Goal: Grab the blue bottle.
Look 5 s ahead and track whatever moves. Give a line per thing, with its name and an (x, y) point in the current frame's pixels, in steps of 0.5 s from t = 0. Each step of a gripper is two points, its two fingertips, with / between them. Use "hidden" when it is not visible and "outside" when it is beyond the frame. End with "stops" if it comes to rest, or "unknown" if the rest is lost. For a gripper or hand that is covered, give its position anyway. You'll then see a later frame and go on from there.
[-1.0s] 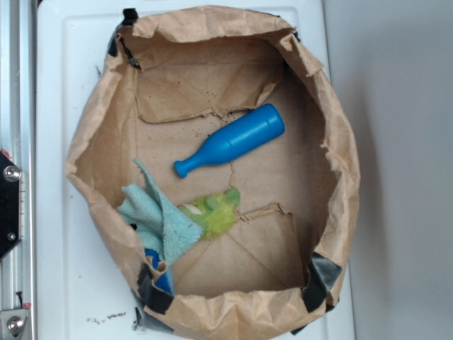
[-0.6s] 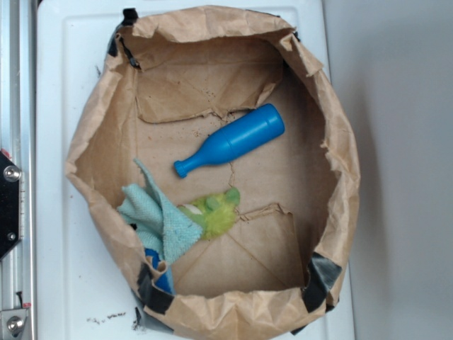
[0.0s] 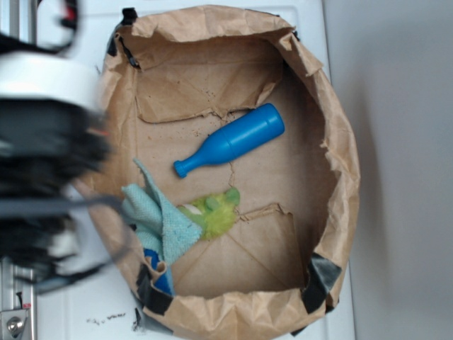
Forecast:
blue plastic bottle: (234, 140) (234, 140) (234, 140) (234, 140) (234, 140) (234, 140) (239, 149) (247, 163) (243, 155) stops
robot's right gripper: (53, 117)/(80, 216) (33, 76)/(65, 157) (93, 99)/(120, 182) (160, 92)/(191, 172) (211, 100)/(240, 170) (241, 128)/(267, 190) (245, 143)/(267, 203) (242, 145)/(260, 203) (246, 154)/(256, 186) (252, 162)/(258, 181) (250, 148)/(264, 186)

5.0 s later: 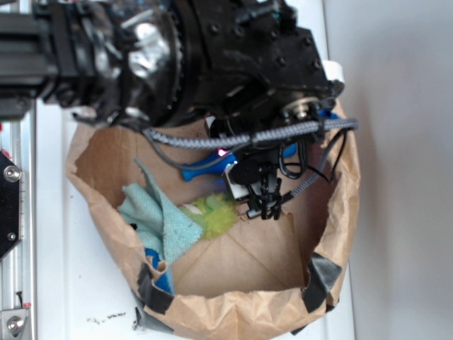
blue plastic bottle: (243, 155) (243, 155) (243, 155) (244, 157) (244, 157) (259, 157) hidden hidden hidden hidden hidden
robot's right gripper: (250, 148)/(264, 186) (241, 144)/(264, 207) (247, 146)/(268, 211) (248, 156)/(268, 221) (249, 156)/(268, 221) (265, 148)/(292, 207) (282, 143)/(310, 198) (287, 152)/(308, 198) (268, 165)/(288, 212) (238, 167)/(257, 225) (226, 134)/(249, 199)

